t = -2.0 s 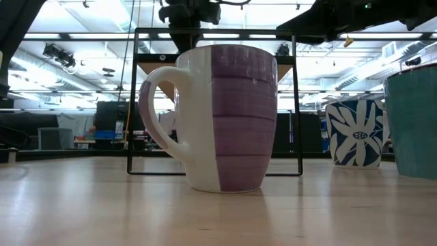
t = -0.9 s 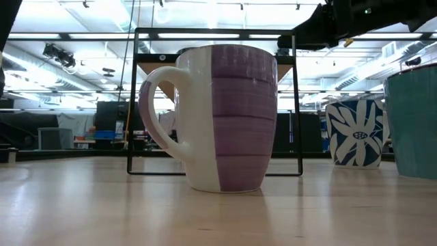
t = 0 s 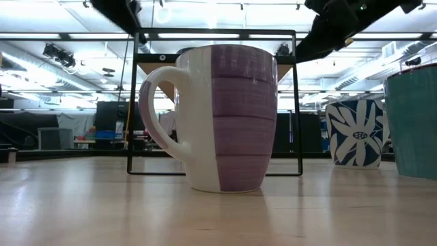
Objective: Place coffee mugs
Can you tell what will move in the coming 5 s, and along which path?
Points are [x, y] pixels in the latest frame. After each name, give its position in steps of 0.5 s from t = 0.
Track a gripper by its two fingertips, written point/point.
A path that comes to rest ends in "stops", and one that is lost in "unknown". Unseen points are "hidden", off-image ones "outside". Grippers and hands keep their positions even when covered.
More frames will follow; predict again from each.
blue and white floral mug: [357, 134] [357, 134] [357, 134] [355, 134] [339, 118] [307, 83] [270, 62] hidden hidden hidden hidden
robot's left gripper: [148, 43]/[144, 41] [143, 53]/[140, 50] [140, 65]/[137, 63] [139, 68]/[137, 66] [138, 64]/[137, 61] stops
robot's right gripper: [288, 59]/[287, 64] [325, 88]/[316, 93] [358, 103]/[346, 106] [366, 119]/[357, 119] [345, 106]/[344, 106] [300, 66]/[300, 66] [263, 43]/[263, 44] [244, 55]/[244, 56] [238, 57]/[238, 59] [233, 58]/[234, 60] [231, 52]/[233, 55]

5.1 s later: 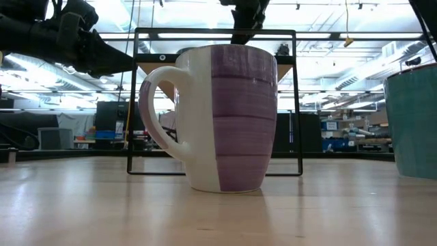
yellow mug: hidden hidden hidden hidden hidden hidden hidden hidden hidden [0, 82] [16, 68]
robot's left gripper: [138, 65]/[138, 61] [139, 57]/[138, 50] [132, 49]/[127, 39] [95, 8]/outside outside outside outside outside outside outside outside
robot's right gripper: [232, 48]/[234, 51] [244, 19]/[245, 24] [270, 10]/[268, 16] [284, 27]/[279, 33] [290, 39]/[288, 41] [286, 22]/[285, 25] [281, 25]/[282, 26] [279, 24]/[279, 27] [279, 24]/[279, 27] [280, 26]/[279, 29] [282, 32]/[281, 36]

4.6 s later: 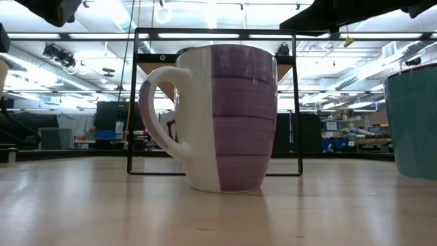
yellow mug: [0, 82] [20, 65] [76, 47] [144, 33] [167, 39] [181, 45] [182, 50] [185, 53] stops
robot's left gripper: outside outside [82, 53]/[80, 51] [151, 25]/[150, 24] [182, 36]/[181, 34] [185, 49]/[184, 48] [180, 54]/[179, 54] [186, 55]/[182, 53] [186, 56]/[183, 54] [186, 52]/[183, 51] [185, 11]/[181, 7]
robot's right gripper: [280, 27]/[280, 31] [283, 33]/[281, 38] [289, 40]/[286, 45] [289, 44]/[288, 48] [291, 49]/[289, 53] stops

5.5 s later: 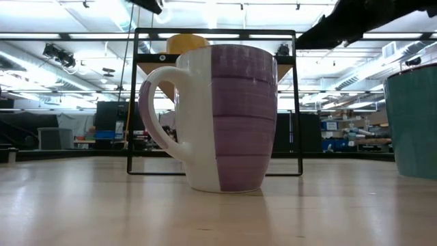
teal mug with white handle: [423, 122] [423, 122] [423, 122] [423, 122] [423, 123] [423, 124] [414, 124] [365, 86] [311, 52] [277, 38] [258, 40]
robot's left gripper: [162, 11]/[158, 5] [149, 42]/[144, 37] [145, 53]/[141, 50] [137, 44]/[136, 40] [139, 51]/[141, 47] [141, 52]/[144, 49] [141, 53]/[144, 49] [142, 57]/[144, 53] stops
robot's right gripper: [299, 41]/[293, 47] [322, 44]/[313, 55] [339, 43]/[327, 57] [387, 46]/[378, 62] [405, 55]/[399, 69] outside/[432, 107] [427, 106]/[424, 108] [372, 70]/[371, 71] [309, 34]/[309, 35] [272, 15]/[272, 18] [253, 28]/[253, 30]

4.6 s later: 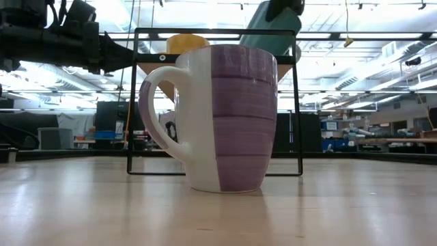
teal mug with white handle: [271, 36] [256, 41] [247, 45] [238, 46] stops
robot's right gripper: [268, 19]/[269, 22] [249, 31]/[250, 33] [241, 34]/[242, 37] [233, 31]/[236, 37] [221, 27]/[226, 36] [221, 13]/[225, 22] [263, 7]/[261, 13] [273, 42]/[267, 47] [266, 45]/[260, 53] [265, 33]/[262, 45] [262, 37]/[263, 45]

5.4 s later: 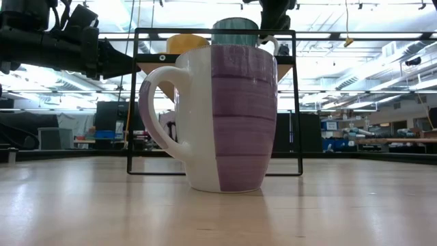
robot's left gripper: [142, 67]/[144, 64] [142, 67]/[144, 64] [142, 67]/[144, 64] [142, 67]/[144, 64] [142, 67]/[144, 64] [142, 68]/[144, 64] [137, 23]/[131, 15] outside outside outside [219, 52]/[230, 28]
robot's right gripper: [262, 39]/[263, 43] [262, 41]/[262, 45] [260, 46]/[260, 49] [258, 41]/[257, 45] [263, 37]/[262, 46] [276, 19]/[274, 30] [305, 26]/[298, 32] [309, 42]/[303, 46] [310, 55]/[306, 55] [326, 42]/[320, 44] [326, 36]/[320, 39]

